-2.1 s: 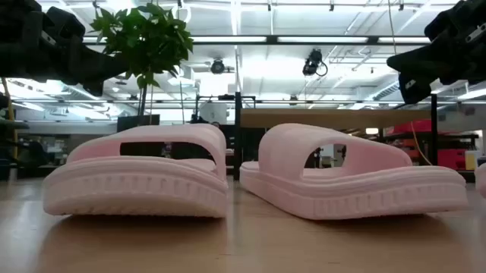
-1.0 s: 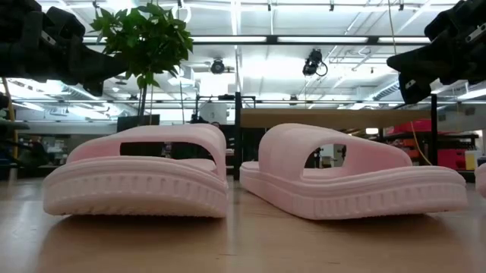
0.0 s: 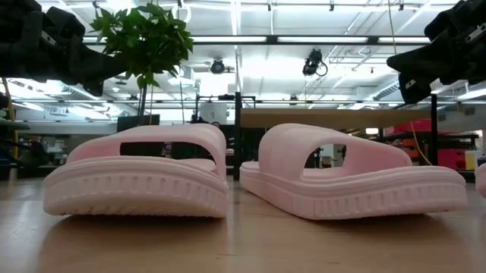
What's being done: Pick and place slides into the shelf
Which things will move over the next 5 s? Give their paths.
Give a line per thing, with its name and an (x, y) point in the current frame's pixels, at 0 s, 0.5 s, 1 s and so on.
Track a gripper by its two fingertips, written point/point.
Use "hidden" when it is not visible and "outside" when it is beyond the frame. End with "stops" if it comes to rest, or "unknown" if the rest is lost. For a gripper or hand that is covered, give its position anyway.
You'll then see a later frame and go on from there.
robot's left gripper: (129, 70)/(128, 68) (129, 70)/(128, 68) (129, 70)/(128, 68) (129, 70)/(128, 68) (129, 70)/(128, 68) (129, 70)/(128, 68) (129, 70)/(128, 68) (130, 62)/(129, 60) (126, 28)/(125, 24) (122, 7)/(121, 5) outside
robot's right gripper: (389, 60)/(388, 61) (389, 60)/(388, 61) (389, 60)/(388, 62) (389, 60)/(387, 61) (389, 60)/(387, 61) (389, 60)/(388, 61) (389, 60)/(388, 61) (388, 59)/(387, 60) (381, 29)/(380, 30) outside outside

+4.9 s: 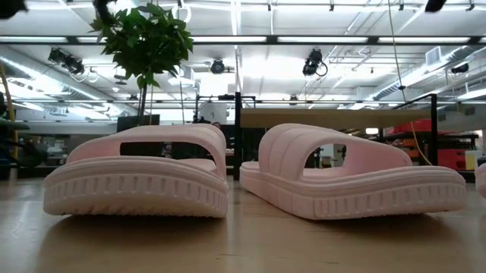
robot's right gripper: outside outside outside outside outside outside outside (324, 1)/(323, 4) (329, 32)/(328, 34) (331, 76)/(323, 87) (329, 105)/(307, 130)

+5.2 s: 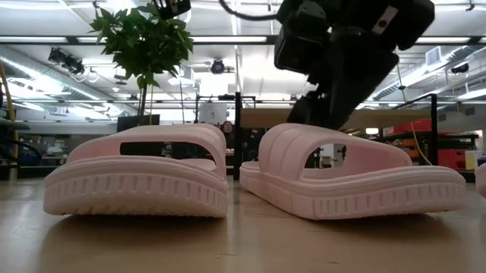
pink slide sandal: (344, 175) (348, 169) (367, 117) (382, 30) (377, 37) (371, 56) (369, 69) (372, 75) (377, 82) (377, 87) (376, 90)
robot's left gripper: outside outside outside outside outside outside outside (231, 2)/outside stops
robot's right gripper: (334, 118)/(310, 146) (334, 147)/(329, 152) (367, 88)/(366, 89) outside (381, 11)/(381, 12) (371, 50)/(371, 50) (368, 61)/(368, 62) (371, 69)/(371, 70) (377, 71)/(377, 72) (379, 78)/(379, 78) (376, 84)/(376, 84)

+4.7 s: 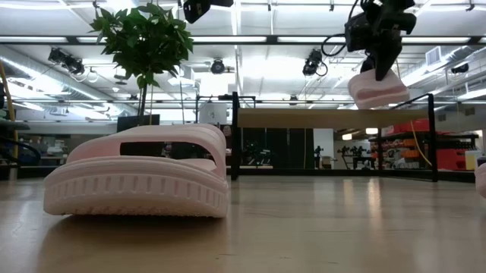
pink slide sandal: (377, 89) (376, 91) (377, 93) (383, 99) stops
robot's left gripper: (231, 5)/(231, 3) (231, 4)/(231, 3) (231, 5)/(231, 3) (232, 8)/(232, 5) (232, 7)/(232, 5) (232, 9)/(232, 6) (232, 10)/(232, 7) (232, 16)/(232, 13) stops
robot's right gripper: (377, 81)/(377, 82) (377, 84)/(377, 85) (379, 88)/(378, 89) (384, 92)/(381, 95) (386, 93)/(382, 97) (390, 91)/(384, 95) (386, 75)/(380, 80) (393, 55)/(383, 58) (397, 93)/(389, 87) (396, 99)/(391, 94) (396, 100)/(391, 96)

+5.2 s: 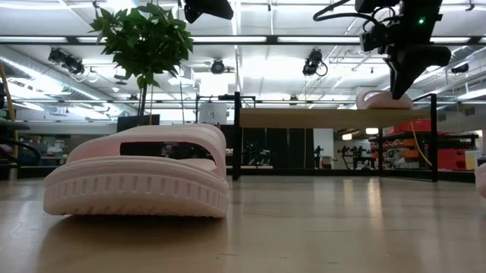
pink slide sandal: (384, 100) (392, 99) (398, 98) (402, 97) (406, 96) stops
robot's left gripper: (232, 18)/(232, 16) (232, 18)/(232, 16) (233, 29)/(233, 27) (234, 33)/(235, 31) (234, 33)/(235, 31) (234, 32)/(235, 29) (234, 27)/(234, 25) (234, 28)/(234, 25) (232, 30)/(233, 27) (173, 47)/(172, 42) (174, 15)/(172, 9)
robot's right gripper: (395, 98)/(393, 97) (404, 92)/(404, 92) (421, 87)/(421, 87) (430, 84)/(430, 84) (436, 84)/(430, 83) (432, 84)/(425, 83) (434, 84)/(428, 83) (418, 63)/(412, 64) outside/(388, 9) (369, 16)/(367, 32) (375, 18)/(367, 35)

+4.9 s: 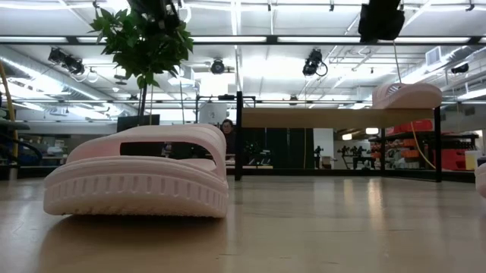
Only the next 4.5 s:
pink slide sandal: (140, 174) (140, 174) (140, 174) (140, 174) (143, 173) (157, 170) (197, 128) (269, 42) (298, 13) (304, 11)
robot's left gripper: (163, 19)/(162, 14) (184, 79)/(182, 66) (179, 101)/(183, 75) (184, 152)/(188, 131) (171, 148)/(170, 129) (175, 131)/(175, 129) (213, 32)/(213, 29) outside outside outside
robot's right gripper: (368, 25)/(364, 40) (405, 33)/(390, 49) (408, 37)/(392, 55) (401, 26)/(385, 46) (385, 33)/(373, 49) (374, 37)/(364, 51) outside/(423, 17) outside outside outside

